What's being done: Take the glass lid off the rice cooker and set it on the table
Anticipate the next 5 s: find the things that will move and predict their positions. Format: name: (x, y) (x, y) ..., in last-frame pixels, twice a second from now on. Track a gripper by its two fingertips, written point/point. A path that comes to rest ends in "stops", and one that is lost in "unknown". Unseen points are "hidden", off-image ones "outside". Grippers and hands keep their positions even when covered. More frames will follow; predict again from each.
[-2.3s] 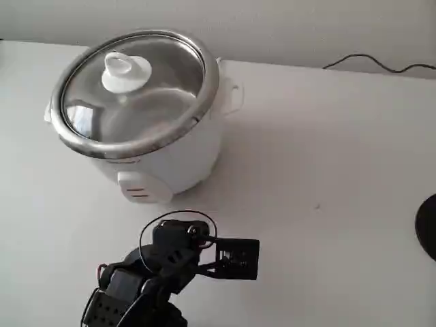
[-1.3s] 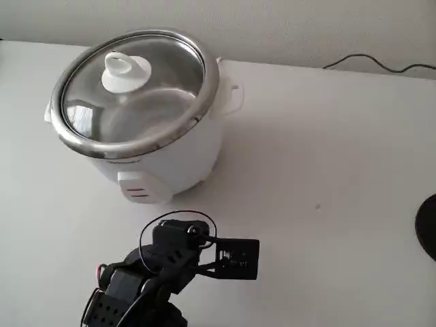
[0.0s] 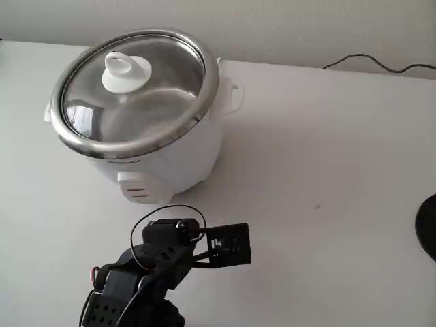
glass lid with white knob: (133, 87) (133, 87) (133, 87) (133, 87) (133, 87) (137, 88) (140, 88) (151, 89) (171, 83) (222, 74) (284, 146)
white rice cooker: (142, 114) (142, 114) (142, 114) (142, 114) (142, 114) (145, 114) (148, 115) (157, 115) (166, 115) stops
gripper: (200, 224)/(200, 224) (226, 229)/(225, 224) (190, 166)/(186, 155) (90, 67)/(75, 37) (97, 63)/(86, 36) (135, 51)/(124, 26) (152, 48)/(150, 44) (172, 47)/(171, 45) (135, 22)/(135, 22) (239, 12)/(239, 12) (340, 114)/(340, 114)

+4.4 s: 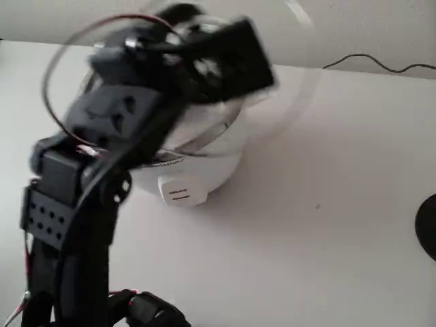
glass lid with white knob: (210, 60) (272, 131) (334, 203) (323, 201) (312, 199) (319, 192) (320, 200) (317, 207) (316, 203) stops
gripper: (201, 2)/(201, 2) (337, 100)/(337, 100) (336, 152)/(336, 152) (321, 154)/(321, 154) (318, 154)/(318, 148) (324, 158)/(322, 132) (321, 170)/(318, 119) (316, 183)/(318, 123) (320, 185)/(345, 126) (297, 163)/(316, 96) (236, 176)/(237, 136)

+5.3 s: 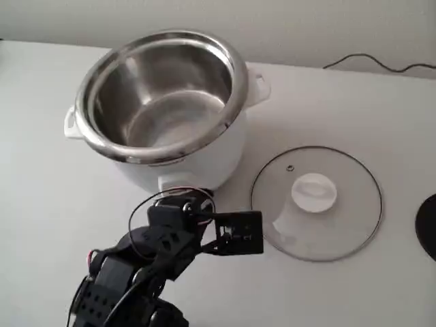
gripper: (215, 200)/(214, 192) (216, 230)/(216, 230) stops

